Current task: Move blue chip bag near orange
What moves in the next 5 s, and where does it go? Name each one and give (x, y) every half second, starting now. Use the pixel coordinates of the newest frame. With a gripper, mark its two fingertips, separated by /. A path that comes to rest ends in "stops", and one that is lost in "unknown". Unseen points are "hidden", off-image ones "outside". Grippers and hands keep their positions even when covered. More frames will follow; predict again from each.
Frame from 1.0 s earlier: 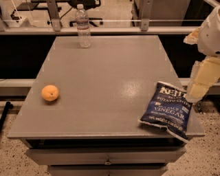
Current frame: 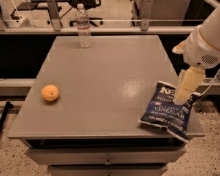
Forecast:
blue chip bag: (170, 110) (170, 110) (170, 110) (169, 107) (170, 107) (170, 101) (168, 84) (170, 76) (162, 74) (139, 74) (122, 75)
robot gripper: (177, 103)/(173, 51) (176, 109)/(172, 65) (175, 115)/(171, 79) (170, 112)/(168, 89) (170, 110)/(169, 92) (170, 102)/(170, 87) (170, 82)/(172, 68) (173, 74)/(175, 60) (165, 71)/(167, 58) (142, 71)/(145, 58) (126, 73)/(129, 60)

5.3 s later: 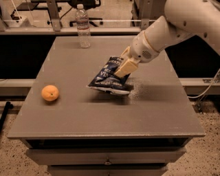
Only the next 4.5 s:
blue chip bag: (111, 77) (101, 78) (92, 79) (86, 82) (81, 84) (78, 86) (76, 86) (75, 86) stops
orange: (50, 93) (50, 93) (50, 93) (50, 93) (50, 93) (50, 92) (51, 90) (51, 87) (53, 86) (53, 86)
robot gripper: (116, 75)/(118, 62) (106, 76)/(109, 64) (98, 77)/(100, 64) (91, 80)/(94, 67) (87, 82)/(90, 69) (86, 86)/(88, 68) (88, 91)/(87, 64) (90, 96)/(87, 59) (94, 96)/(91, 56) (121, 79)/(122, 37)

